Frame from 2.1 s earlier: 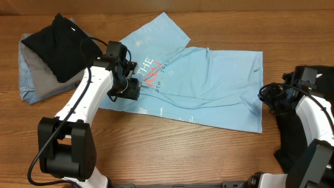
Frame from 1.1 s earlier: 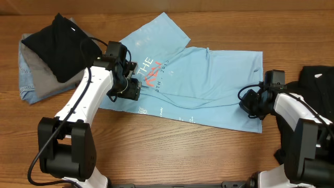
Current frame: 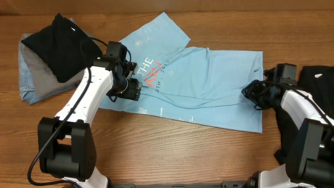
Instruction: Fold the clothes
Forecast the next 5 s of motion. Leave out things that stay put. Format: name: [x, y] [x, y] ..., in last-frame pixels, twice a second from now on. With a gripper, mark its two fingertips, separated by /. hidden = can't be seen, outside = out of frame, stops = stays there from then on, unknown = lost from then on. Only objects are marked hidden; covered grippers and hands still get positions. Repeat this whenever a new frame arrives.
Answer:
robot's left gripper: [121, 93]/[138, 96] [121, 93]/[138, 96] [121, 93]/[138, 96] [124, 93]/[141, 95] [126, 97]/[142, 99] [126, 97]/[142, 98] [126, 97]/[142, 99] [126, 97]/[142, 99] [126, 98]/[142, 100] [123, 99]/[139, 101] [121, 98]/[139, 101]
robot's right gripper: [242, 92]/[249, 97] [248, 98]/[250, 98] [247, 92]/[247, 92] [243, 99]/[243, 99] [262, 95]/[263, 95] [243, 93]/[251, 97] [258, 96]/[259, 97] [248, 96]/[250, 98] [259, 106]/[260, 107] [267, 110]/[269, 111] [236, 94]/[242, 99]

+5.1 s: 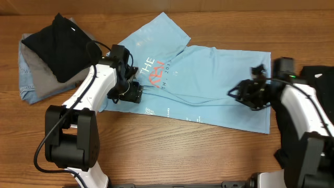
robot's left gripper: [122, 97]/[140, 100] [125, 97]/[143, 99] [125, 98]/[143, 100] [125, 98]/[142, 100] [125, 98]/[143, 100] [125, 99]/[142, 101] [125, 100]/[142, 102] [117, 101]/[135, 103] [104, 107]/[120, 106] [103, 108]/[122, 107] [111, 84]/[122, 84]
robot's right gripper: [227, 94]/[234, 99] [202, 104]/[207, 105] [199, 102]/[205, 104] [197, 97]/[203, 103] [200, 102]/[203, 105] [201, 106]/[201, 106] [199, 80]/[203, 86] [237, 97]/[242, 104] [257, 125]/[257, 125] [263, 131]/[269, 138] [269, 108]/[279, 120]

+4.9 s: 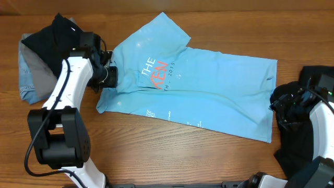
light blue printed T-shirt: [189, 84] [189, 84] [189, 84] [189, 84] [185, 85] [181, 86] [180, 86] [181, 87] stops
robot's left gripper: [108, 84]/[117, 84] [118, 85]/[122, 85] [115, 62]/[121, 62] [100, 82]/[119, 83] [95, 102]/[101, 102] [85, 106]/[101, 103] [82, 98]/[101, 95] [90, 111]/[94, 110] [79, 104]/[89, 102] [80, 118]/[91, 114] [81, 110]/[81, 110]
robot's right gripper: [269, 109]/[279, 121] [268, 106]/[278, 118] [268, 105]/[278, 118] [268, 106]/[278, 119] [262, 112]/[273, 126] [257, 128]/[263, 136] [253, 133]/[253, 133] [254, 134]/[254, 134] [261, 137]/[261, 138] stops

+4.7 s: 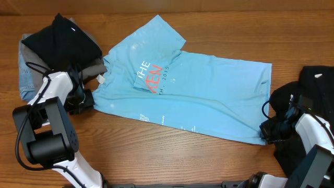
robot's left gripper: [81, 112]/[89, 110] [79, 113]/[84, 111] [91, 112]/[93, 111] [77, 104]/[82, 103] [82, 115]/[91, 112] [87, 110]/[87, 110] [82, 111]/[89, 108] [90, 109]/[90, 109] [75, 95]/[78, 94] [72, 104]/[84, 101] [75, 99]/[98, 92]
robot's right gripper: [262, 138]/[262, 138] [264, 139]/[264, 139] [264, 139]/[264, 140] [264, 139]/[265, 139] [266, 140]/[266, 140] [266, 140]/[266, 140] [267, 141]/[268, 141] [268, 141]/[268, 141] [269, 142]/[270, 143] [269, 141]/[272, 145] [259, 115]/[267, 123]

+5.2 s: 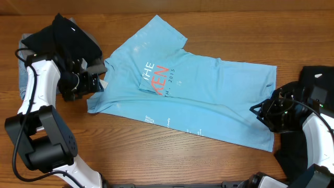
robot's left gripper: [81, 96]/[102, 89] [103, 99]/[104, 99] [91, 90]/[96, 89] [99, 96]/[111, 94] [129, 80]/[139, 79] [134, 81]/[144, 81] [146, 82]/[146, 82] [155, 72]/[155, 72] [129, 79]/[148, 75] [91, 85]/[111, 79] [96, 93]/[115, 90]
robot's right gripper: [251, 109]/[257, 116] [243, 111]/[251, 118] [247, 112]/[255, 119] [252, 110]/[262, 120] [249, 109]/[259, 119] [249, 110]/[259, 120] [249, 111]/[258, 120] [249, 111]/[259, 120] [248, 113]/[258, 123] [259, 123]/[268, 136] [249, 138]/[257, 151]

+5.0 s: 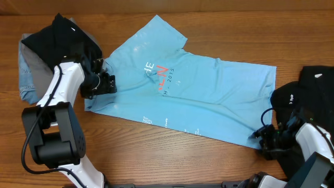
light blue printed T-shirt: [185, 90] [185, 90] [185, 91] [184, 91] [179, 97] [173, 103] [175, 106] stops
robot's left gripper: [96, 93]/[115, 90] [88, 109]/[107, 103] [92, 119]/[100, 116] [84, 117]/[99, 110] [93, 114]/[93, 114] [76, 135]/[80, 132] [77, 128]/[87, 120] [134, 88]/[140, 89] [150, 92]/[152, 93] [147, 99]/[152, 101] [145, 89]/[153, 92]
robot's right gripper: [249, 138]/[257, 151] [249, 144]/[249, 145] [253, 145]/[253, 145] [255, 144]/[255, 145] [256, 145]/[256, 145] [256, 145]/[257, 146] [258, 126]/[263, 136] [251, 114]/[257, 122] stops

